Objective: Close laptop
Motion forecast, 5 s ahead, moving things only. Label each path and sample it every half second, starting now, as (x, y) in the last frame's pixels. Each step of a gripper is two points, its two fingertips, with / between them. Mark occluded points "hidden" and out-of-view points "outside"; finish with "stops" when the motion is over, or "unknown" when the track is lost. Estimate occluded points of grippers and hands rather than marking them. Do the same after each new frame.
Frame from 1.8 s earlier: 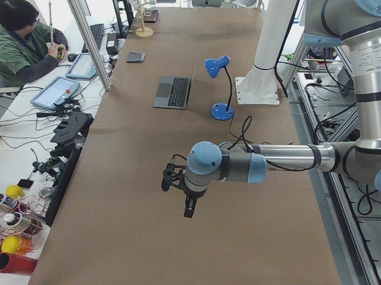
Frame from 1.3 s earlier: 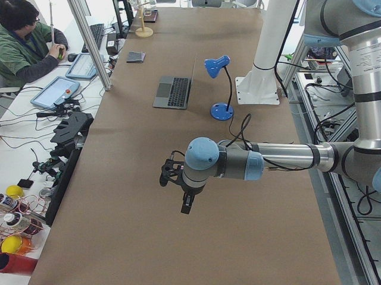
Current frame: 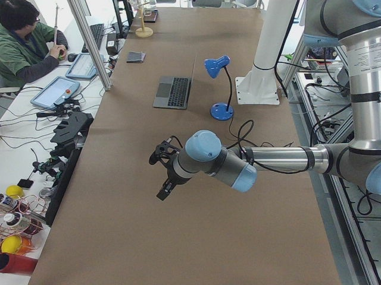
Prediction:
thin reacher stick with green handle: (56, 31) (56, 31) (57, 32) (57, 32) (55, 31) (54, 30) (50, 29) (47, 31) (45, 33) stops
robot's left gripper: (157, 192)/(171, 175) (152, 184)/(167, 167) (157, 161)/(170, 146) (171, 132)/(180, 118) (188, 115)/(190, 111) (194, 102)/(194, 102) (195, 95)/(195, 95) (195, 92)/(195, 92) (196, 87)/(196, 87) (196, 85)/(196, 85) (195, 84)/(195, 84)
robot's right gripper: (193, 2)/outside (193, 11)/(190, 8) (193, 26)/(191, 24) (197, 45)/(196, 44) (205, 54)/(205, 54) (208, 57)/(208, 57) (207, 61)/(207, 61) (203, 61)/(203, 61) (198, 59)/(198, 59) (195, 57)/(195, 57) (190, 56)/(190, 56)

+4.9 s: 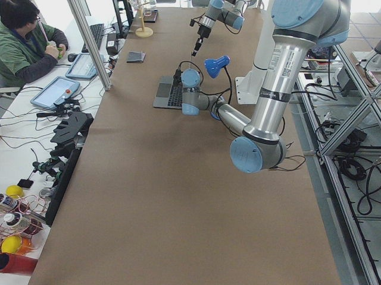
thin reacher stick with green handle: (44, 34) (45, 33) (47, 32) (51, 32) (46, 32) (45, 32) (46, 32) (46, 32) (46, 32) (49, 35) (57, 37)
robot's left gripper: (196, 84)/(196, 84) (189, 83)/(189, 83) (177, 83)/(177, 83) (167, 86)/(167, 86) (161, 90)/(161, 90) (157, 96)/(157, 96) (158, 101)/(158, 101) (159, 90)/(159, 90) (161, 93)/(162, 87) (157, 121)/(165, 109) (145, 163)/(158, 149)
robot's right gripper: (191, 56)/(191, 56) (185, 57)/(185, 57) (180, 60)/(180, 60) (178, 60)/(178, 60) (170, 65)/(170, 65) (163, 69)/(163, 69) (162, 72)/(162, 72) (160, 68)/(160, 68) (166, 54)/(167, 54) (179, 35)/(180, 30) (188, 14)/(186, 8)

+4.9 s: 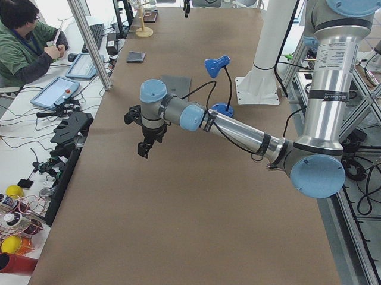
thin reacher stick with green handle: (57, 37) (57, 38) (58, 39) (56, 38) (54, 37) (50, 35) (43, 34) (45, 34) (48, 34) (54, 37) (52, 36)
robot's left gripper: (147, 153)/(160, 139) (149, 204)/(162, 183) (174, 236)/(181, 212) (176, 229)/(181, 205) (179, 223)/(185, 199) (184, 226)/(190, 202) (190, 228)/(194, 204) (190, 228)/(195, 204) (188, 225)/(194, 202) stops
robot's right gripper: (186, 20)/(185, 13) (193, 4)/outside (201, 4)/outside (202, 4)/outside (201, 6)/(199, 1) (201, 8)/(199, 3) (203, 9)/(201, 4) (204, 9)/(202, 5) stops

